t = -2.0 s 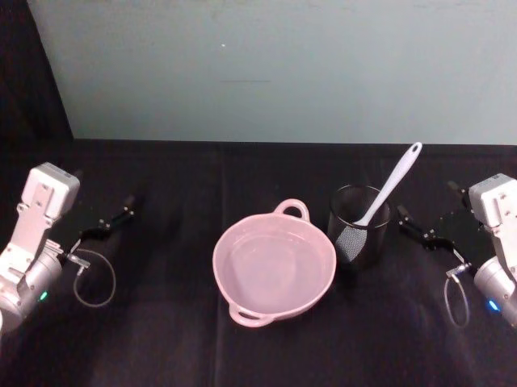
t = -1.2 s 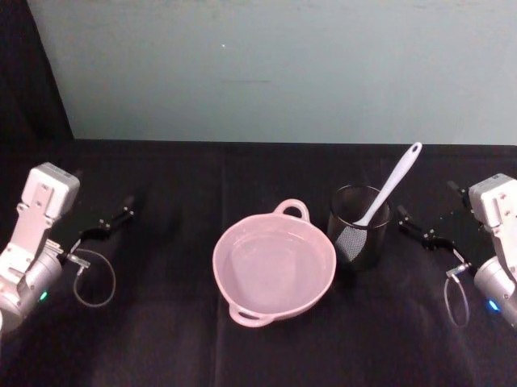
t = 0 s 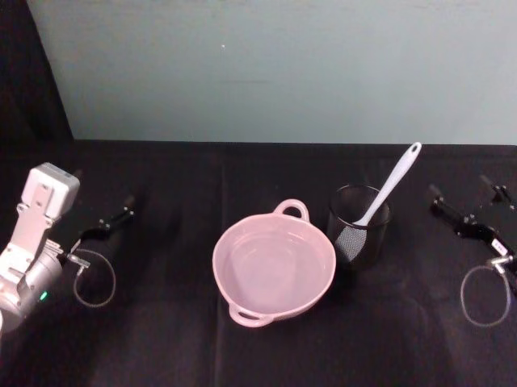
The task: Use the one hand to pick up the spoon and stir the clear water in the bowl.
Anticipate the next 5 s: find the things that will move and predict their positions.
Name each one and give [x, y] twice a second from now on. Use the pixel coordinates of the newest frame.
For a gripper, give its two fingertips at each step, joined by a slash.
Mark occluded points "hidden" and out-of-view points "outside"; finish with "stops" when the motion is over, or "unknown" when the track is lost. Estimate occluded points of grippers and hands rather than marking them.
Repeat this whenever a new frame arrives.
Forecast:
white silicone spatula: [376, 205] [376, 205] [376, 205] [376, 205] [376, 205] [376, 205] [375, 204] [380, 193] [383, 159] [356, 119] [291, 137]
robot's right gripper: [431, 194]/[478, 184] [409, 173]/[438, 181] [388, 165]/[414, 176] [379, 166]/[406, 176] [380, 166]/[406, 176] [386, 167]/[401, 173] [394, 170]/[397, 172] [397, 164]/[401, 165] [397, 124]/[402, 122] [360, 76]/[366, 73] [282, 107]/[287, 103]

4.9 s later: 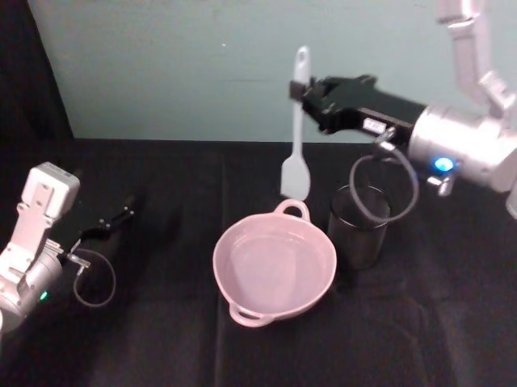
white silicone spatula: [297, 127] [264, 181] [265, 194] [263, 205] [260, 214] [258, 223] [273, 211] [289, 199] [279, 195] [264, 192] [280, 202]
robot's right gripper: [294, 94]/[299, 91] [259, 152]/[264, 148] [261, 174]/[265, 169] [261, 173]/[265, 168] [255, 176]/[260, 171] [249, 203]/[253, 197] [238, 183]/[242, 177] [280, 170]/[284, 165] [248, 197]/[253, 192] [235, 173]/[240, 168] [287, 169]/[293, 164]

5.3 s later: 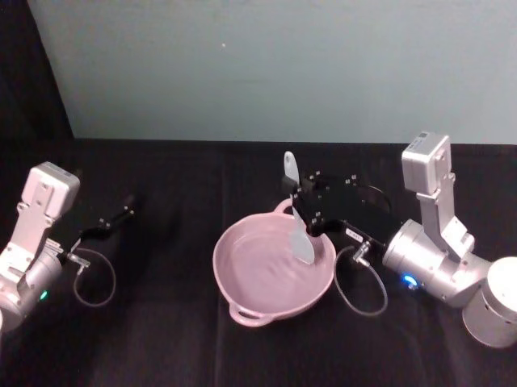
white silicone spatula: [296, 210] [305, 229] [298, 225] [279, 213] [259, 221] [254, 212] [252, 207] [244, 213] [244, 215] [282, 202] [260, 227]
robot's right gripper: [286, 186]/[291, 180] [293, 204]/[298, 199] [301, 206]/[306, 200] [271, 186]/[276, 180] [251, 201]/[255, 195] [242, 190]/[246, 184] [276, 182]/[280, 177] [255, 209]/[259, 203] [229, 190]/[233, 184] [274, 180]/[279, 175] [251, 205]/[255, 199]

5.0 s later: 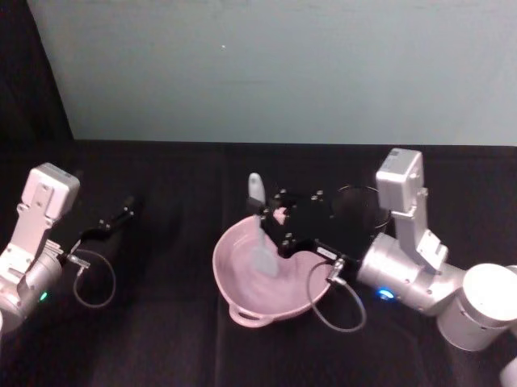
white silicone spatula: [260, 227] [244, 206] [243, 205] [242, 205] [241, 205] [274, 207] [256, 225] [234, 215] [276, 200] [278, 221] [249, 220]
robot's right gripper: [251, 205]/[255, 199] [235, 182]/[240, 176] [278, 176]/[283, 170] [246, 204]/[251, 198] [234, 179]/[238, 174] [278, 177]/[283, 172] [240, 207]/[245, 201] [216, 191]/[221, 185] [265, 170]/[269, 165] [274, 195]/[279, 189] [213, 214]/[217, 208]

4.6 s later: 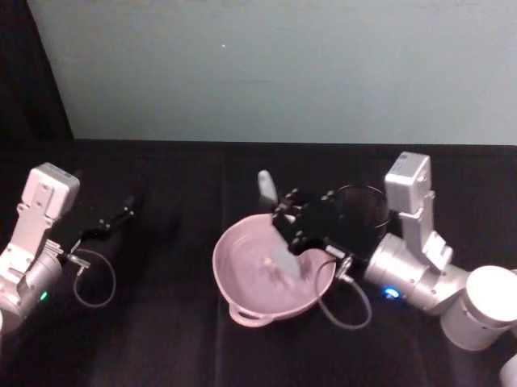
white silicone spatula: [276, 227] [242, 218] [236, 199] [278, 198] [270, 219] [246, 212] [257, 204] [279, 210] [292, 226] [305, 231] [325, 194]
robot's right gripper: [263, 204]/[267, 198] [205, 210]/[209, 203] [219, 176]/[223, 170] [264, 171]/[269, 165] [256, 192]/[261, 187] [217, 196]/[221, 190] [246, 172]/[250, 167] [264, 185]/[269, 179] [279, 202]/[283, 196] [294, 206]/[299, 200] [319, 174]/[323, 167]

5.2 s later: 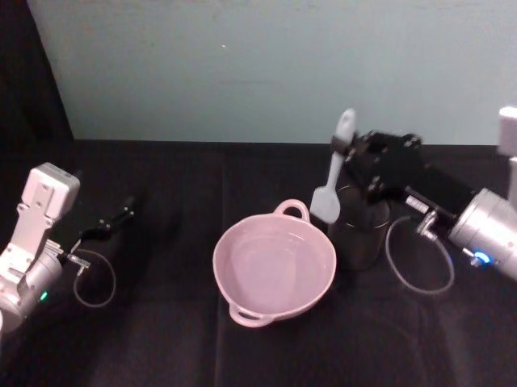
white silicone spatula: [334, 169] [396, 139] [402, 159] [404, 166] [395, 181] [387, 195] [386, 202] [387, 206] stops
robot's right gripper: [339, 142]/[344, 136] [416, 107]/[423, 106] [427, 126]/[433, 127] [432, 132]/[437, 133] [418, 149]/[423, 151] [410, 163]/[415, 165] [409, 171]/[414, 173] [409, 175]/[413, 176] [406, 173]/[415, 176] [397, 169]/[421, 178] [394, 179]/[434, 185]

